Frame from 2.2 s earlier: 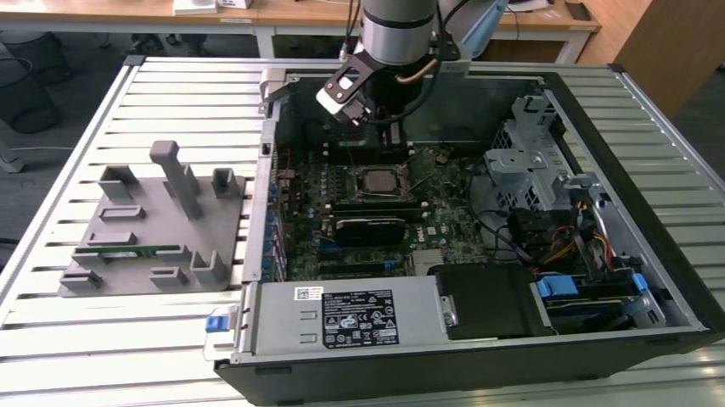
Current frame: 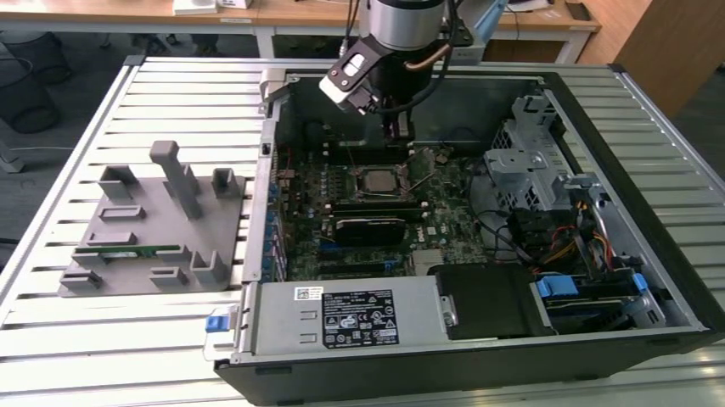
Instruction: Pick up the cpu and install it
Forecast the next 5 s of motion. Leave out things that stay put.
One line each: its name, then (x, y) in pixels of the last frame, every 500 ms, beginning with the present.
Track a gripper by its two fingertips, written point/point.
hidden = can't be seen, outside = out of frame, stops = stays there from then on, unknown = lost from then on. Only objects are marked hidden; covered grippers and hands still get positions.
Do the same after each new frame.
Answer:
gripper: (389, 157)/(389, 157) (391, 157)/(391, 157) (392, 157)/(392, 157) (393, 157)/(393, 157) (393, 157)/(393, 157) (394, 157)/(394, 157) (395, 157)/(395, 157) (397, 157)/(397, 157) (398, 157)/(398, 156) (400, 156)/(400, 156) (407, 156)/(407, 155)

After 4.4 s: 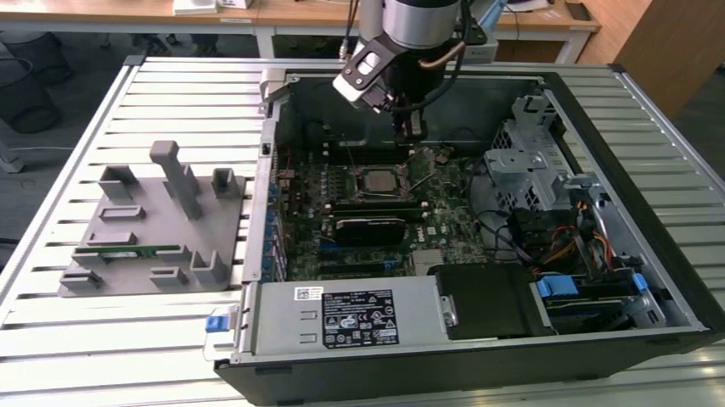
gripper: (399, 156)/(399, 156) (406, 156)/(406, 155) (410, 156)/(410, 155) (413, 156)/(413, 155) (414, 156)/(414, 155) (417, 156)/(416, 155) (419, 156)/(419, 155) (421, 156)/(421, 156) (425, 156)/(425, 156) stops

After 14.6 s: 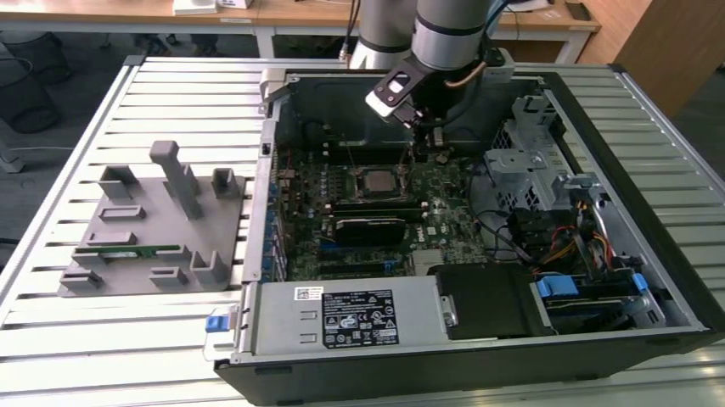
metal CPU socket load plate: (404, 165) (404, 165) (403, 165) (402, 165) (402, 165) (401, 165) (391, 172) (381, 179) stops

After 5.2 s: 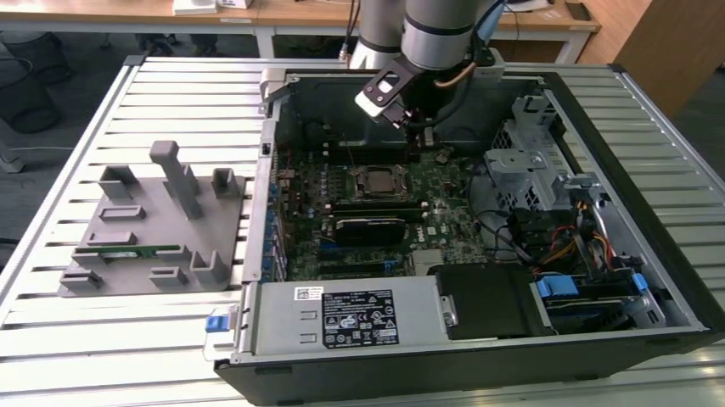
gripper: (410, 164)/(410, 164) (409, 164)/(409, 164) (408, 164)/(408, 164) (407, 164)/(407, 164) (405, 167)/(405, 166) (392, 169)/(392, 169) (378, 171)/(378, 170) (370, 173)/(370, 173) (367, 176)/(367, 175) (365, 179)/(365, 179) (364, 182)/(364, 181)

